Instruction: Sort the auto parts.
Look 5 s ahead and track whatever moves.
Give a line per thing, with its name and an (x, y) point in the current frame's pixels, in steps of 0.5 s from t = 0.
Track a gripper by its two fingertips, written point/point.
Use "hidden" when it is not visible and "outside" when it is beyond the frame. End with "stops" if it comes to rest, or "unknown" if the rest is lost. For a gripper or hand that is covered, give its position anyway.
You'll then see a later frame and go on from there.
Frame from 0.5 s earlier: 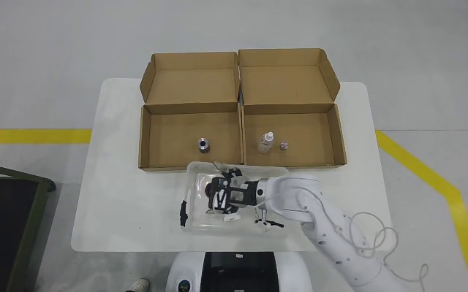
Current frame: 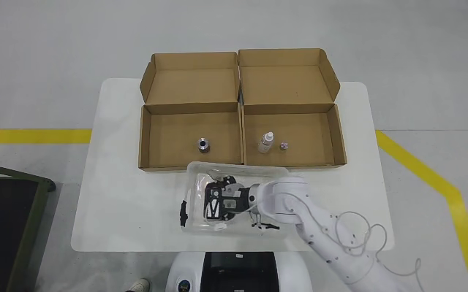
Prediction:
dark metal cylindrical sleeve: (213, 191) (211, 191) (210, 191) (204, 193) (205, 172) (218, 158) (232, 145) (209, 146) (217, 134) (218, 136) (219, 138)
robot's right gripper: (207, 222)/(211, 173) (210, 216)/(213, 173) (206, 201)/(209, 181) (199, 203)/(201, 180) (197, 183)/(206, 157) (227, 158)/(239, 134) (226, 155)/(237, 130) (199, 156)/(210, 134) (207, 140)/(219, 123) (212, 137)/(224, 122) (210, 142)/(222, 128)

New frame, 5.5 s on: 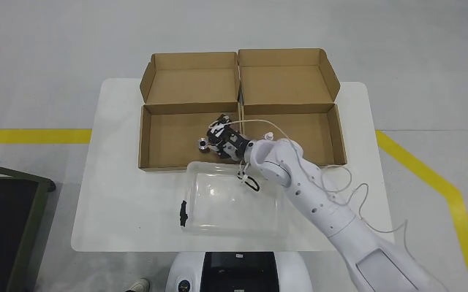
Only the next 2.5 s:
robot's right gripper: (208, 147)/(221, 131) (195, 150)/(223, 115) (215, 138)/(251, 98) (273, 147)/(320, 121) (320, 161)/(376, 148) (327, 167)/(383, 155)

